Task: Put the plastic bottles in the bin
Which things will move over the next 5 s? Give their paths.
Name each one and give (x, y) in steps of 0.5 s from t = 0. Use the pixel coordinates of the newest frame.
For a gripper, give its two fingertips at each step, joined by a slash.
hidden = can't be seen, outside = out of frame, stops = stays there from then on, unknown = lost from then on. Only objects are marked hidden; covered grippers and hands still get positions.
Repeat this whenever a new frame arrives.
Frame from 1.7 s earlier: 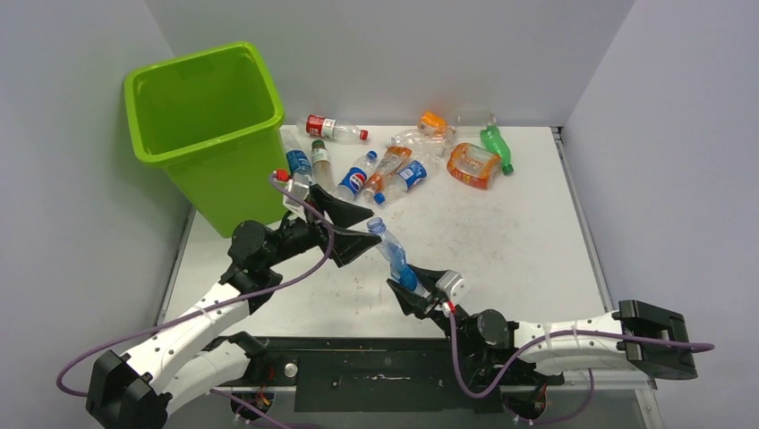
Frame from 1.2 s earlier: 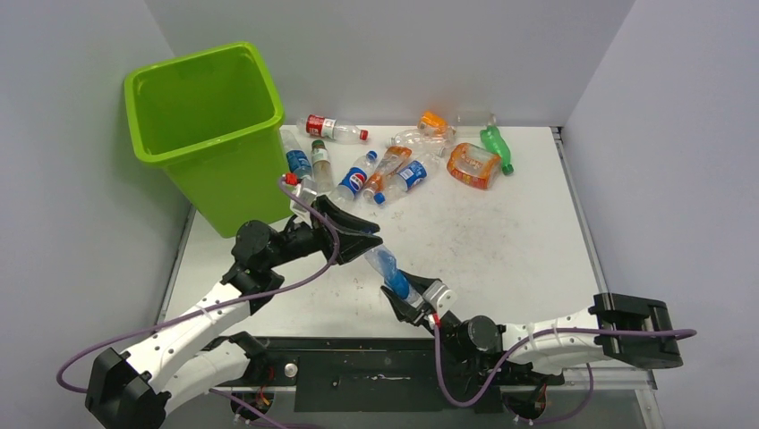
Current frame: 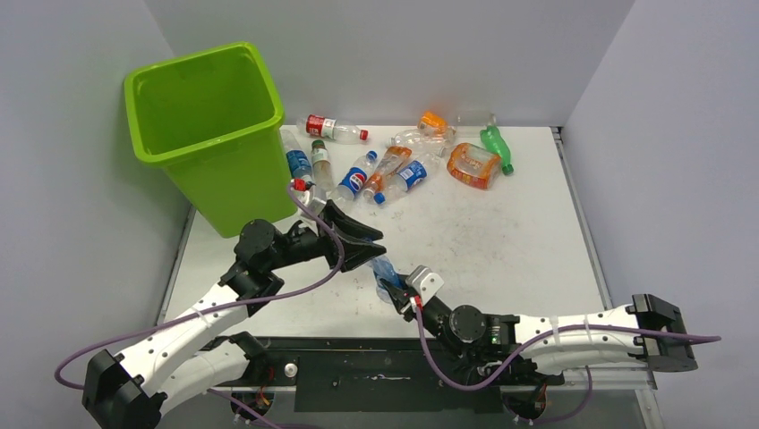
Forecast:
crushed blue bottle: (384, 274) (387, 266) (340, 224) (258, 157) (185, 97) hidden hidden hidden hidden hidden hidden
large orange-label bottle: (473, 165) (473, 165) (473, 165) (473, 165) (473, 165) (473, 165) (473, 165) (473, 165) (471, 165) (465, 177) (460, 200)
robot's left gripper: (383, 235)/(386, 247) (386, 236)/(388, 247) (378, 216)/(383, 225) (167, 31)/(187, 27) (178, 56)/(193, 51) (236, 43)/(293, 39) (317, 171)/(356, 197) (325, 216)/(358, 240) stops
robot's right gripper: (381, 277)/(386, 272) (383, 272)/(388, 268) (361, 292)/(390, 260) (386, 283)/(414, 253) (385, 282)/(416, 256) (403, 241)/(442, 228) (445, 191)/(476, 202) (480, 166)/(502, 188) (483, 165)/(498, 179) (474, 182)/(481, 191) (458, 207)/(473, 231)

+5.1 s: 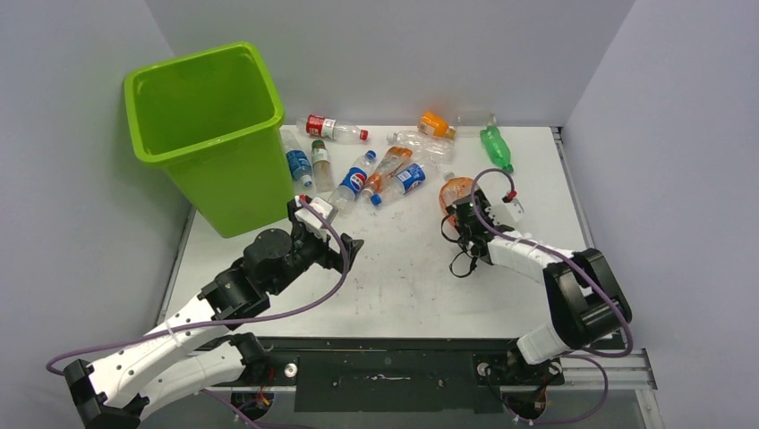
large orange-label bottle: (460, 200) (461, 201) (462, 201) (460, 205) (455, 205) (434, 226) (403, 276) (399, 290) stops
robot's left gripper: (329, 217)/(362, 240) (334, 220)/(366, 243) (336, 222)/(368, 246) (338, 224)/(369, 247) (339, 224)/(370, 247) (344, 207)/(373, 225) (361, 184)/(379, 193) (350, 220)/(374, 220) (361, 272)/(386, 272) (379, 282)/(386, 282) (380, 282)/(385, 281)
robot's right gripper: (457, 207)/(475, 234) (488, 188)/(515, 207) (469, 198)/(494, 214) (471, 211)/(483, 225) (474, 210)/(486, 223) (449, 209)/(462, 207) (444, 216)/(445, 215) (437, 225)/(460, 231) (411, 270)/(435, 275) (401, 273)/(423, 277) (399, 278)/(409, 281)

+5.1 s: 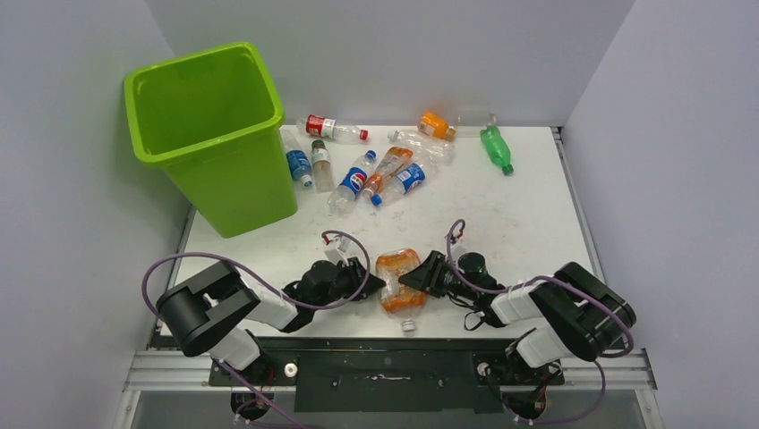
large orange-label bottle: (401, 284) (416, 238) (414, 222) (410, 227) (394, 212) (381, 203) (384, 235) (386, 268) (388, 276) (393, 274) (413, 255)
robot's left gripper: (378, 283)/(384, 282) (365, 257)/(380, 264) (396, 254)/(402, 281) (404, 263)/(409, 282) (402, 269)/(405, 278) (370, 231)/(377, 241) (353, 234)/(355, 246) (357, 235)/(353, 240) (352, 228)/(348, 232) (359, 226)/(355, 230) (355, 213)/(350, 236)
robot's right gripper: (400, 279)/(407, 282) (419, 236)/(424, 232) (418, 220)/(418, 214) (414, 228)/(412, 221) (410, 232)/(410, 217) (431, 228)/(450, 209) (433, 224)/(459, 211) (397, 251)/(418, 236) (404, 249)/(408, 247) (386, 267)/(386, 266) (405, 240)/(407, 236)

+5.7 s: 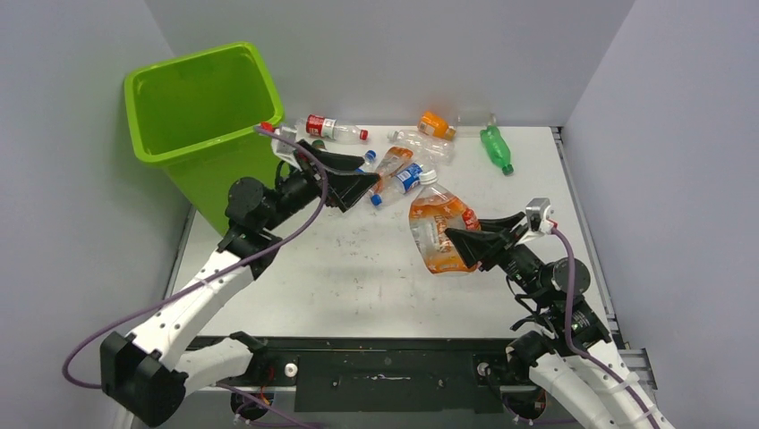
large orange-label bottle: (442, 226) (436, 228) (430, 229) (417, 220) (338, 160) (213, 64) hidden hidden (248, 124) stops
robot's left gripper: (364, 159)/(379, 175) (412, 170)/(418, 183) (415, 171)/(427, 180) (422, 176)/(428, 181) (310, 103)/(325, 108) (169, 37)/(188, 32) (188, 64)/(230, 54) (256, 73)/(313, 77) (310, 191)/(347, 214) (315, 210)/(350, 233) (321, 213)/(355, 237)
robot's right gripper: (447, 227)/(457, 219) (442, 223)/(451, 214) (435, 227)/(443, 218) (427, 233)/(446, 214) (446, 225)/(466, 205) (436, 228)/(460, 216) (439, 231)/(466, 220) (445, 212)/(476, 210) (465, 190)/(497, 202) (487, 177)/(514, 194) (489, 150)/(516, 159)

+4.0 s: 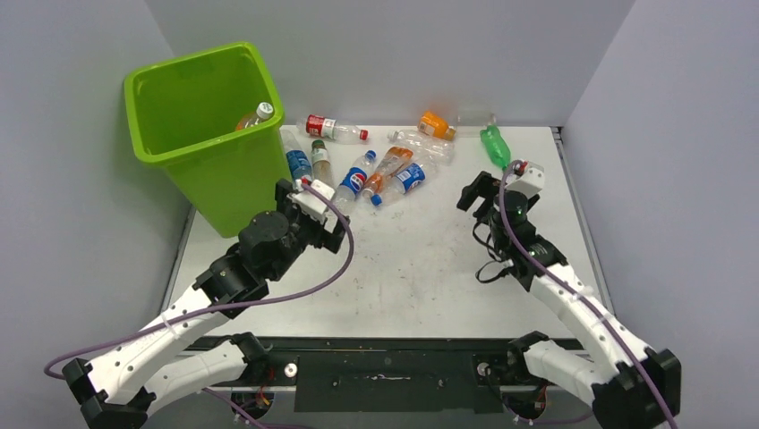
green bottle: (497, 148) (496, 148) (496, 148) (493, 144) (491, 144) (476, 167) (436, 196) (409, 246) (405, 266) (406, 267) (402, 255)
clear wide jar: (476, 121) (476, 121) (476, 121) (476, 121) (476, 121) (478, 128) (481, 140) (486, 156) (487, 161) (485, 152) (483, 147)
robot's left gripper: (310, 192)/(347, 215) (315, 210)/(350, 234) (321, 213)/(355, 237) (321, 213)/(355, 237) (321, 213)/(354, 238) (318, 212)/(352, 236) (330, 220)/(359, 252) (378, 233)/(385, 273) (393, 233)/(385, 267) (395, 242)/(389, 263) (395, 242)/(404, 269)
robot's right gripper: (466, 189)/(498, 202) (488, 176)/(514, 193) (489, 150)/(515, 159) (480, 155)/(507, 162) (485, 160)/(500, 163) (468, 180)/(483, 184) (431, 217)/(443, 217) (406, 279)/(417, 275) (405, 283)/(416, 277) (405, 286)/(415, 277) (440, 257)/(457, 232)

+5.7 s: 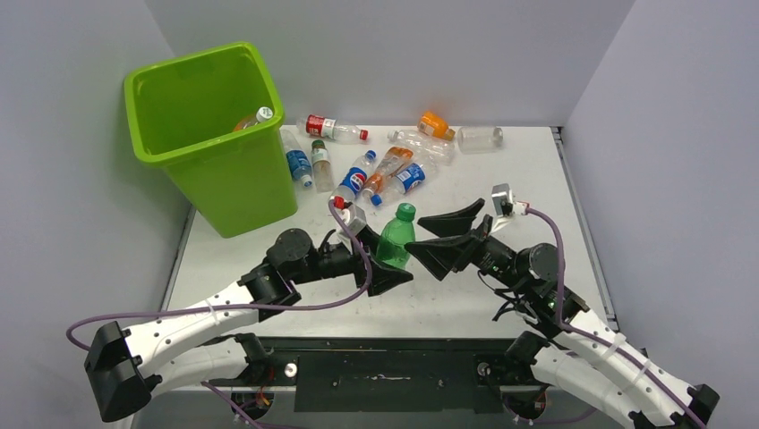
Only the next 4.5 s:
green bottle: (396, 238) (395, 235) (411, 241) (420, 246) (416, 248) (412, 245) (394, 231) (349, 194) hidden hidden
clear wide jar: (480, 140) (484, 151) (486, 158) (485, 154) (482, 146) (481, 139) (482, 143) (484, 149) (484, 152) (482, 145)
robot's left gripper: (406, 253)/(412, 273) (408, 251)/(414, 272) (393, 244)/(407, 280) (369, 187)/(392, 221) (416, 216)/(429, 232) (422, 215)/(430, 225) (416, 217)/(422, 225) (360, 168)/(371, 176) (195, 72)/(214, 71) (166, 74)/(182, 69)
robot's right gripper: (406, 243)/(417, 220) (380, 254)/(391, 233) (382, 253)/(394, 236) (404, 254)/(421, 237) (400, 255)/(417, 238) (398, 255)/(415, 238) (392, 260)/(416, 236) (409, 248)/(431, 222) (429, 237)/(461, 227) (427, 237)/(460, 229)

